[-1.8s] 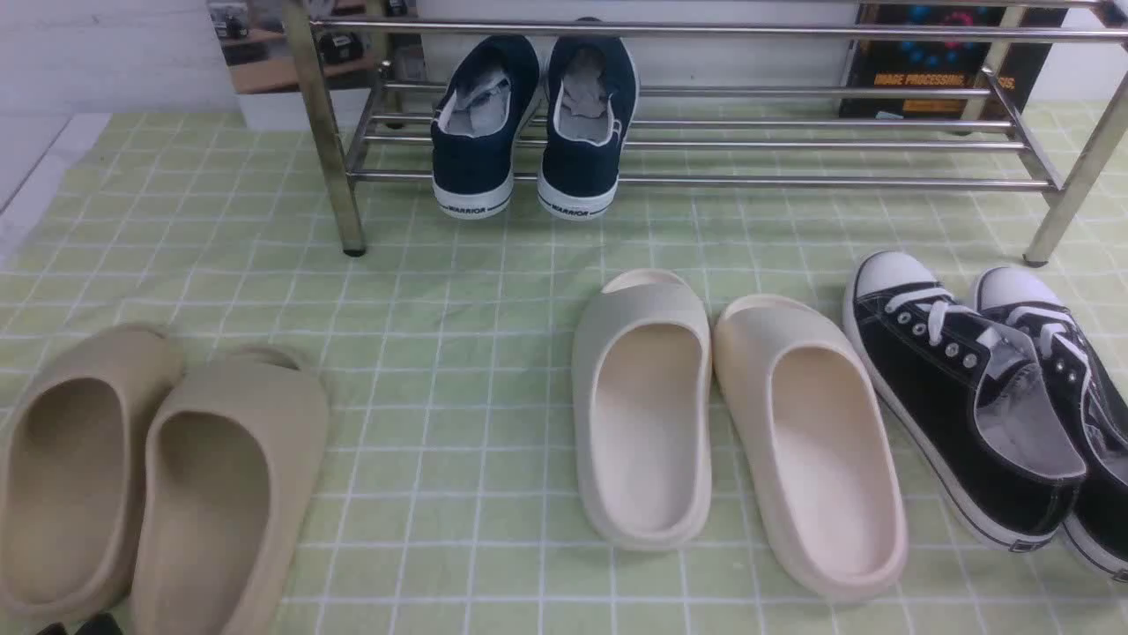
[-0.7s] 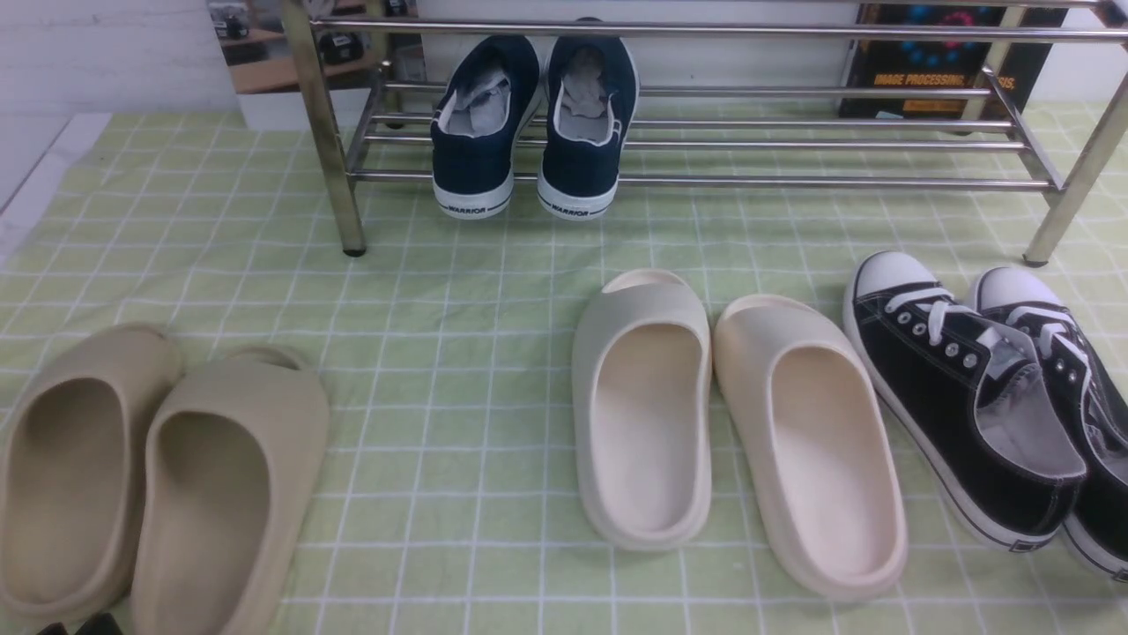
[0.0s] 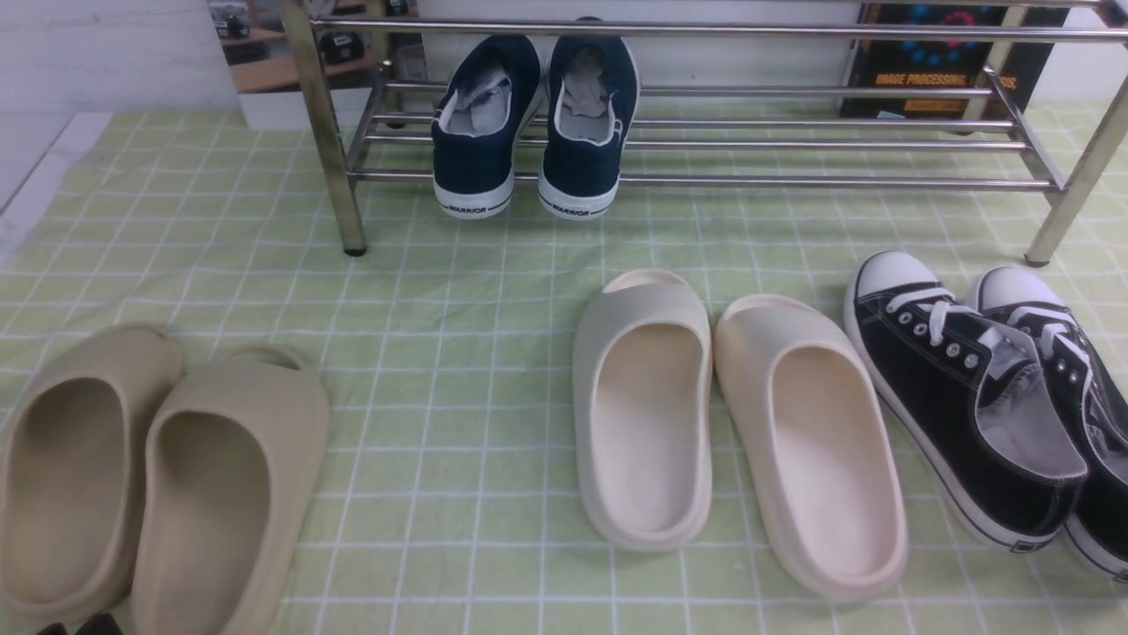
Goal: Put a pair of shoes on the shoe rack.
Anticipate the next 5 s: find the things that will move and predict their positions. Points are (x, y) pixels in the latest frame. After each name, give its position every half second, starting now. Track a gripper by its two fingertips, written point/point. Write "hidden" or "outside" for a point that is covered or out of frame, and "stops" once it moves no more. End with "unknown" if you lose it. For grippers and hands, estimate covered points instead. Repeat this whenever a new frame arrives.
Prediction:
black lace-up sneaker: (962, 400) (962, 400) (962, 400) (962, 400) (987, 307) (947, 218) (871, 154) (862, 129) (851, 127) (830, 141) (821, 150)
robot's right gripper: outside outside (1074, 398)/(1079, 396) (960, 465)/(1020, 439) (1008, 423)/(1011, 422) (946, 268)/(948, 267) (873, 199)/(875, 198) (863, 189)/(866, 188) (840, 153)/(843, 152) (814, 178)/(832, 169) (917, 114)/(990, 86)

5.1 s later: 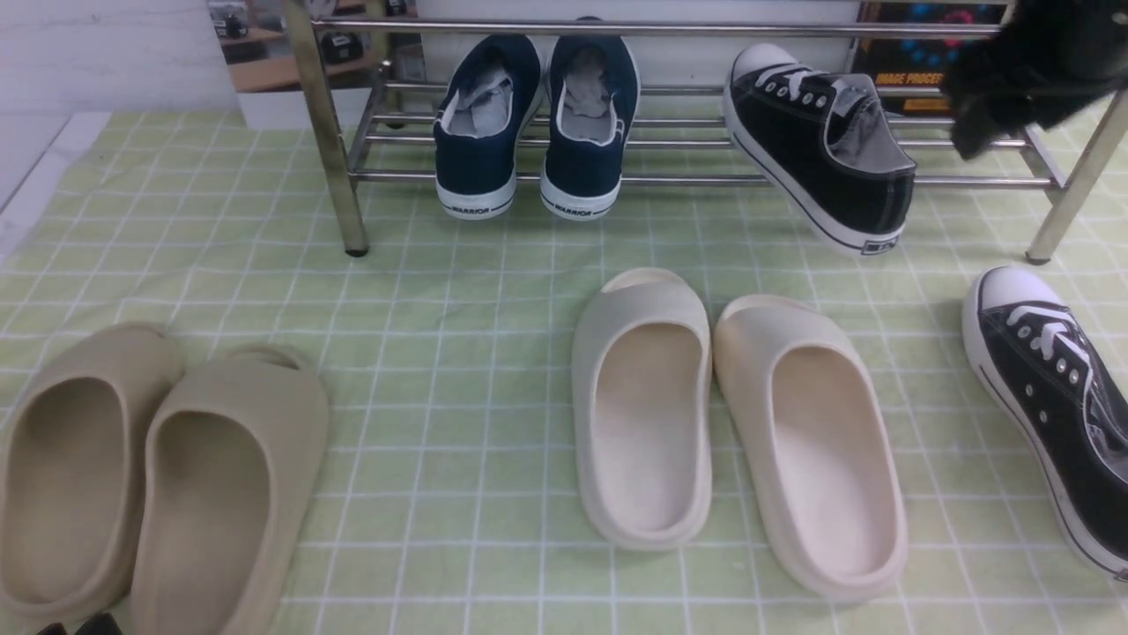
black lace-up sneaker: (1063, 418) (1063, 418) (1063, 418) (1054, 280) (992, 173) (938, 136) (917, 127) stops
robot's right gripper: (962, 145)/(1037, 120) (1067, 456)/outside (1085, 504)/(1092, 503) (1089, 334)/(1092, 333) (993, 218)/(996, 217) (920, 184)/(922, 183) (911, 176)/(941, 162) (981, 109)/(1010, 99) (877, 266)/(877, 266) (794, 221)/(795, 221) (857, 186)/(858, 185)

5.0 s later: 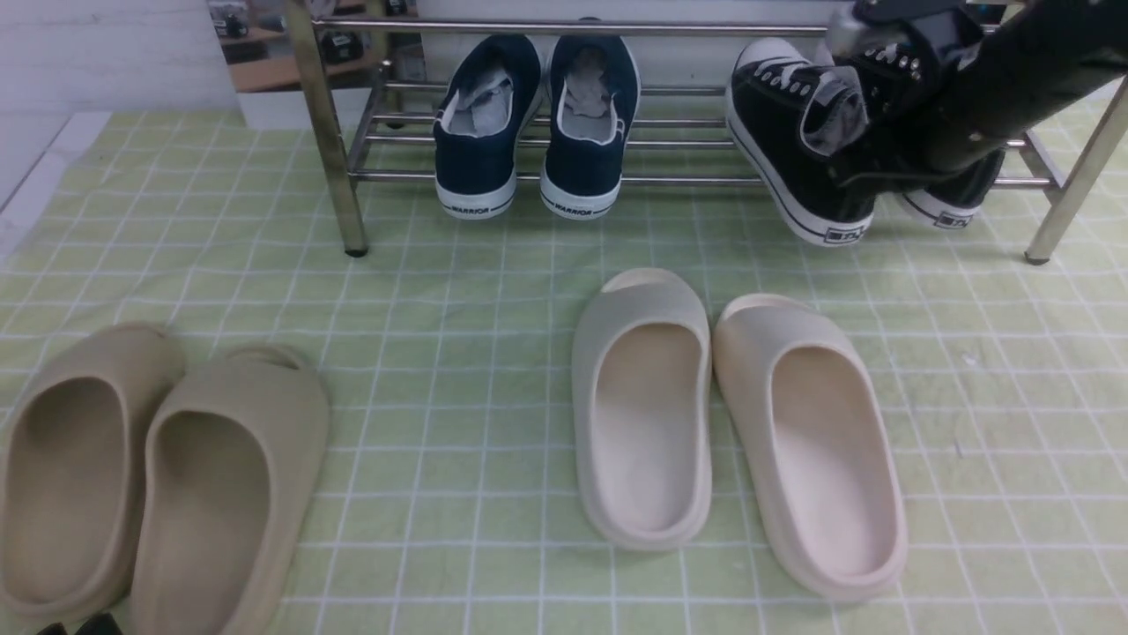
robot's right gripper: (857, 186)/(858, 185) (963, 216)/(965, 215) (913, 205)/(916, 204) (1086, 123)/(1091, 122) outside outside outside outside outside stops

